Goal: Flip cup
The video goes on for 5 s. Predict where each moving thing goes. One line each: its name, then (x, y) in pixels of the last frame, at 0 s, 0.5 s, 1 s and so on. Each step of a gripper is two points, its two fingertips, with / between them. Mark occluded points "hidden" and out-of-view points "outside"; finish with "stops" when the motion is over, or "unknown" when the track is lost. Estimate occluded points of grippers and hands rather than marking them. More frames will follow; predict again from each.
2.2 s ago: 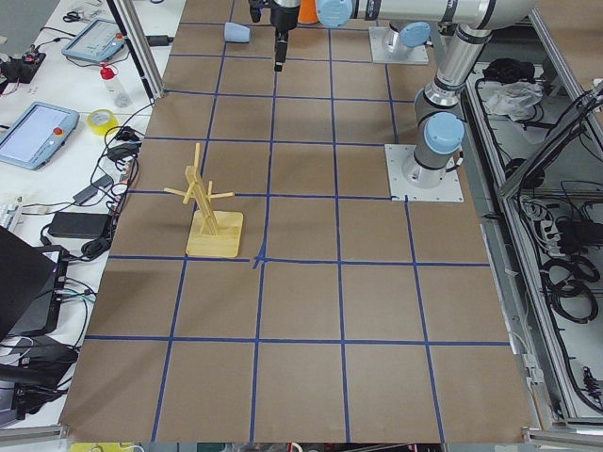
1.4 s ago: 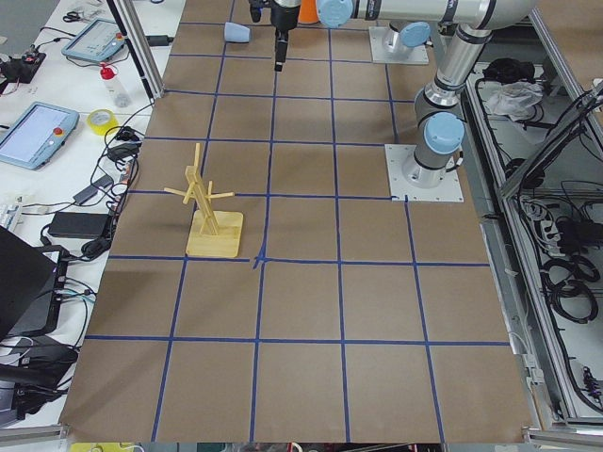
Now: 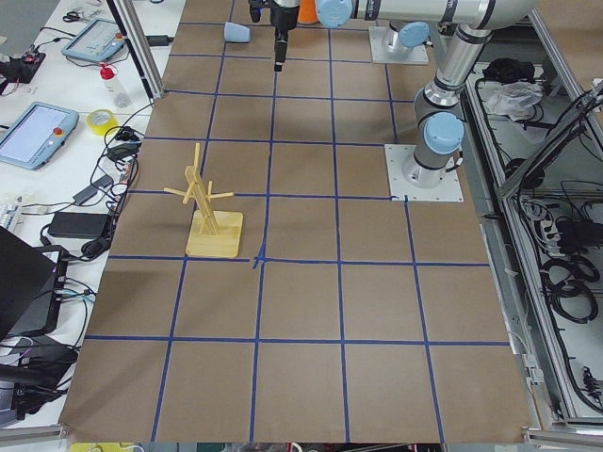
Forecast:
light blue cup: (236, 33) (236, 33) (236, 33) (235, 32) (232, 30) (230, 28) (232, 47) (236, 74) (240, 96) (244, 101) (247, 106)
robot's left gripper: (278, 72)/(278, 55) (278, 72)/(278, 55) (278, 72)/(278, 55) (278, 72)/(278, 55) (278, 72)/(278, 55) (278, 72)/(278, 55) (278, 72)/(278, 55) (278, 72)/(278, 55) (277, 72)/(278, 55) (276, 79)/(275, 60) (270, 105)/(265, 82)
robot's right gripper: (258, 11)/outside (243, 31)/(246, 16) (240, 39)/(245, 26) (242, 39)/(246, 27) (238, 41)/(243, 30) (234, 38)/(237, 29) (232, 52)/(229, 40) (243, 82)/(231, 71) (251, 102)/(234, 95) (257, 109)/(240, 105) (262, 110)/(245, 107)

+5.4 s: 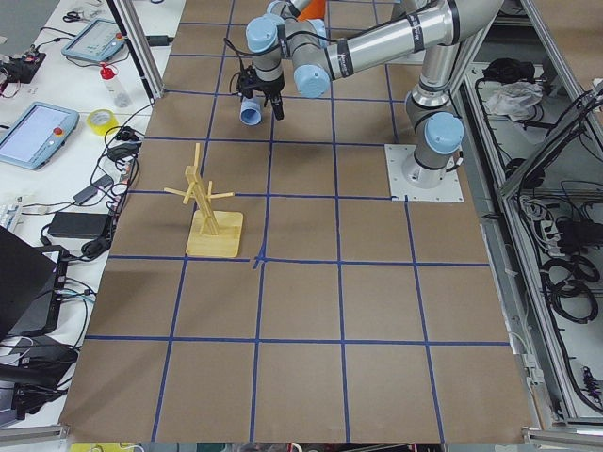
light blue cup: (251, 110) (252, 111) (254, 112) (254, 112) (252, 111) (247, 109) (241, 107) (230, 135) (229, 146) (232, 151) (232, 153)
robot's left gripper: (281, 119)/(276, 98) (279, 125)/(275, 104) (259, 125)/(255, 102) (254, 122)/(251, 99) (262, 114)/(257, 93) (259, 97)/(258, 94) (246, 97)/(246, 95) (230, 125)/(230, 123) (236, 138)/(236, 137) stops
robot's right gripper: (264, 108)/(243, 103) (259, 89)/(237, 81) (248, 51)/(232, 39) (247, 22)/(241, 7) (261, 8)/outside (264, 1)/outside outside stops

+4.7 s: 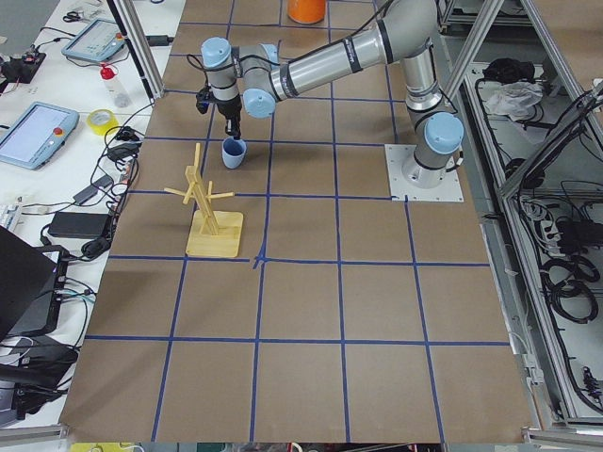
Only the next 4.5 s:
robot's left gripper: (238, 139)/(238, 137) (235, 137)/(238, 124) (247, 97)/(251, 79) (281, 69)/(286, 52) (291, 72)/(294, 55) (285, 71)/(288, 53) stops

